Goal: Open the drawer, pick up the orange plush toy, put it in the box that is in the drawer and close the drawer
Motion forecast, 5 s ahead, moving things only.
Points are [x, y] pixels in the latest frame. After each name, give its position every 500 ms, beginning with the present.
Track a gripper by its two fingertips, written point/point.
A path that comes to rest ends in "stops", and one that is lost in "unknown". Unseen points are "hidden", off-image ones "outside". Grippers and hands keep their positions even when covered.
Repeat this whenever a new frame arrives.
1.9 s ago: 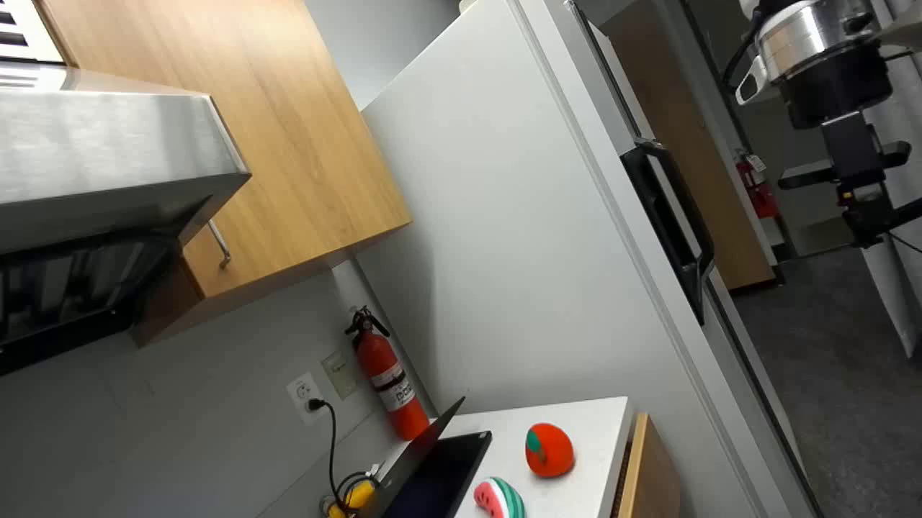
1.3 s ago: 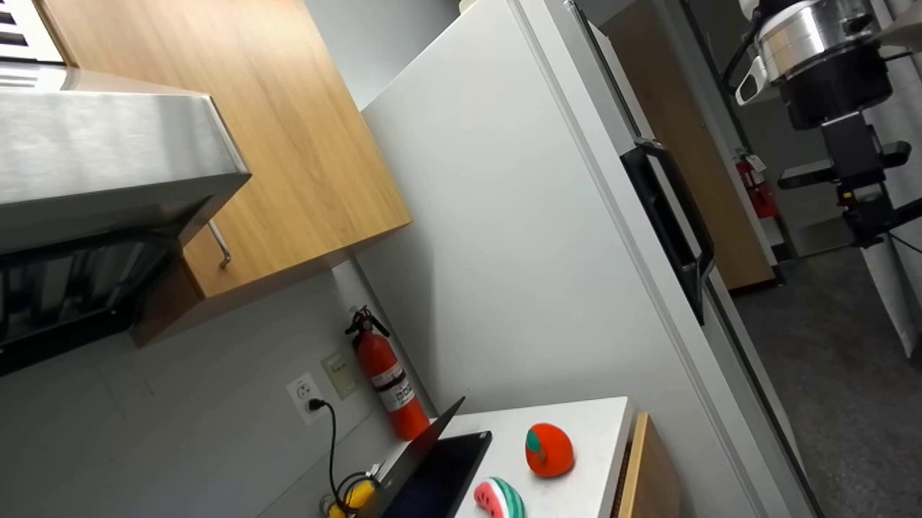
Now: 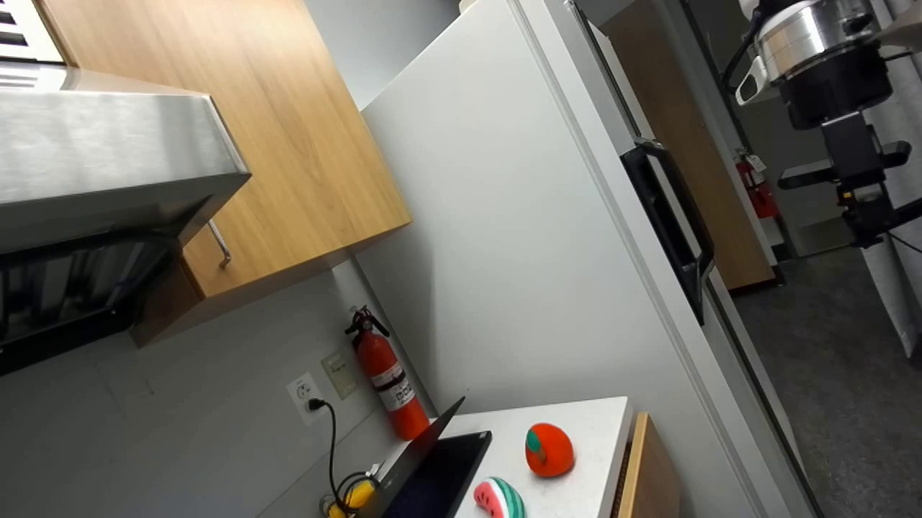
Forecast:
gripper: [881, 215]/[880, 222] [881, 215]/[880, 222] [881, 215]/[880, 222] [881, 215]/[880, 222] [881, 215]/[880, 222] [881, 215]/[880, 222] [881, 215]/[880, 222] [886, 223]/[886, 232] [893, 249]/[911, 262] [872, 275]/[915, 291] [873, 277]/[916, 293]

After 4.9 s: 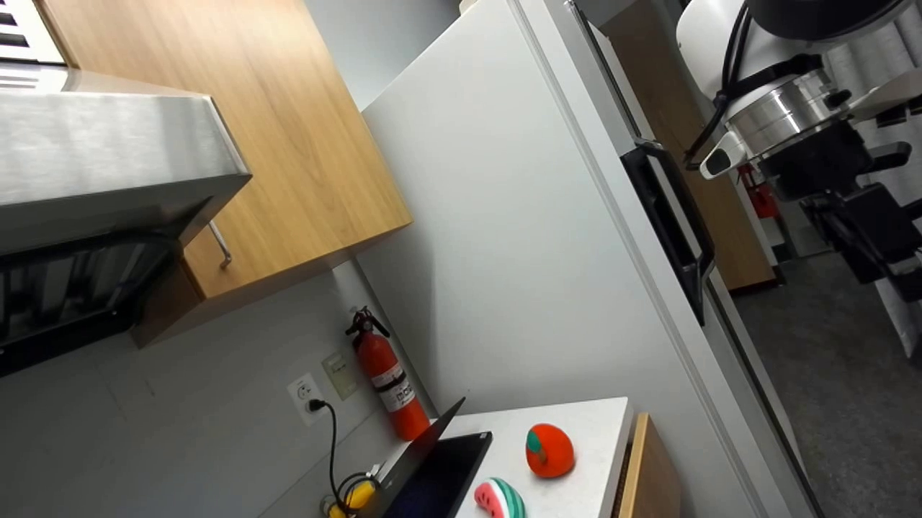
gripper: [873, 277]/[916, 293] [870, 278]/[914, 294] [836, 311]/[887, 332] [773, 351]/[817, 379] [743, 389]/[773, 421] [741, 449]/[760, 477] [733, 485]/[735, 488] [712, 494]/[713, 494] outside outside outside

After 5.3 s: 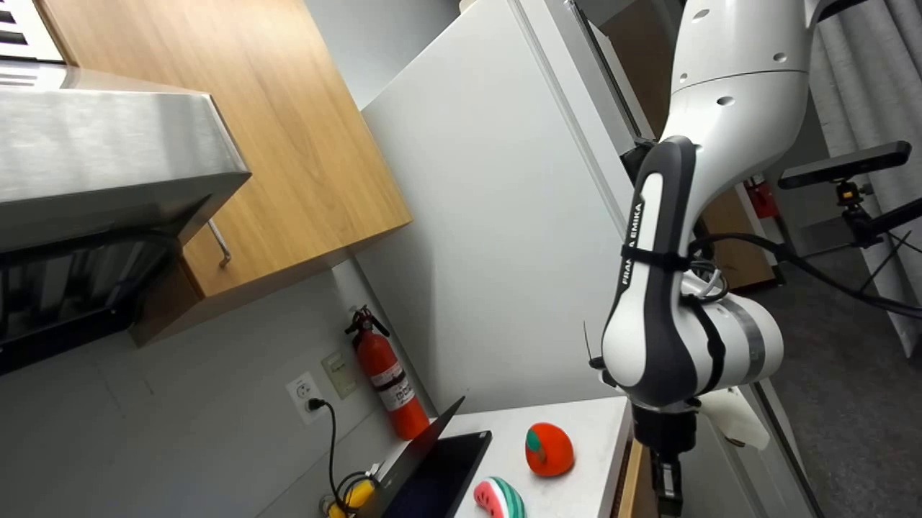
white drawer with wooden front: [645, 478] [645, 478] [645, 478] [645, 478] [645, 478] [656, 478] [667, 478] [679, 478] [677, 478] stops

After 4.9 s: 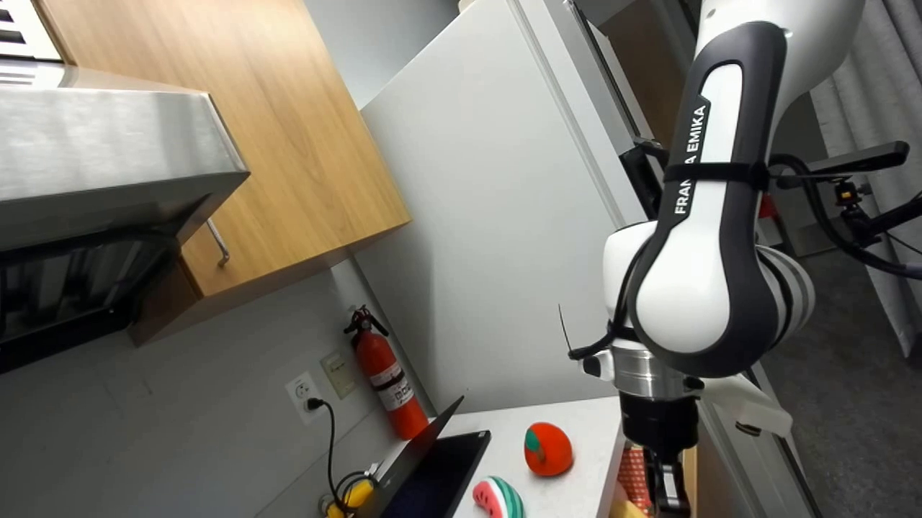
white drawer with wooden front: [671, 478] [671, 478] [671, 478] [671, 478] [676, 478] [688, 477] [704, 476] [726, 475] [737, 475] stops
gripper: outside outside [660, 515]/[660, 515] outside [670, 506]/[671, 507] [704, 488]/[704, 489] [754, 466]/[754, 466] [791, 445]/[791, 446] [831, 435]/[831, 436] [813, 448]/[814, 449] [750, 468]/[751, 469]

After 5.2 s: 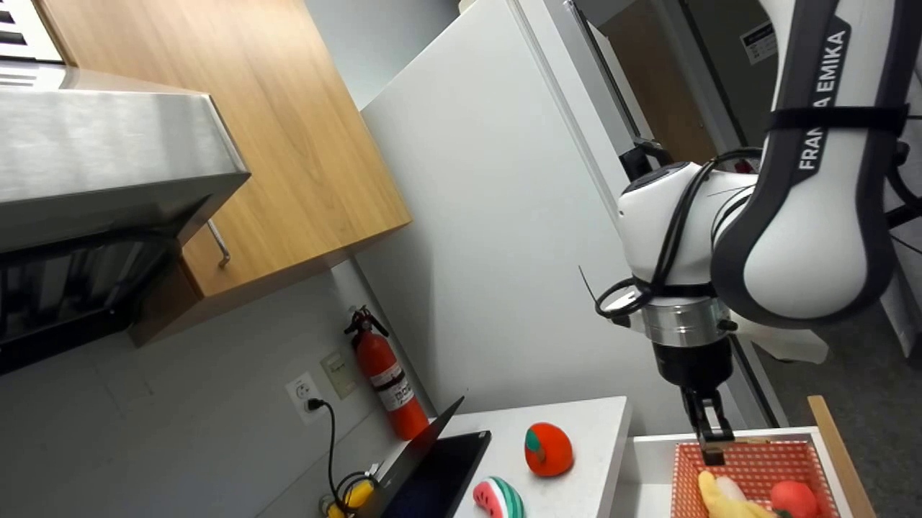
gripper: [713, 461]/[714, 462] [635, 459]/[636, 459] [579, 474]/[579, 475] [558, 465]/[559, 483] [551, 444]/[555, 488] [547, 433]/[553, 479] [545, 428]/[552, 474] [540, 422]/[548, 469] [539, 415]/[546, 462] [557, 410]/[561, 453] [564, 398]/[565, 436]

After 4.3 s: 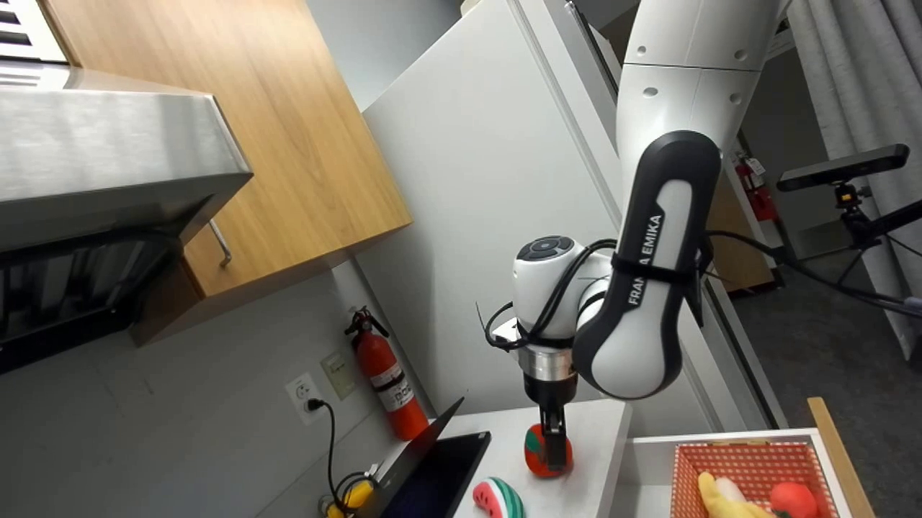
orange plush toy with green leaf: [549, 450] [546, 449] [543, 448] [539, 448] [536, 450] [534, 451] [535, 451] [536, 450] [539, 448] [565, 441] [639, 446]
gripper: [549, 420]/[555, 466] [564, 399]/[565, 436] [562, 413]/[564, 453] [559, 431]/[564, 473] [559, 431]/[563, 473] [538, 421]/[537, 461] [538, 408]/[534, 444] [541, 427]/[539, 458] [542, 438]/[541, 450] [570, 433]/[570, 440] [639, 436]/[641, 443]

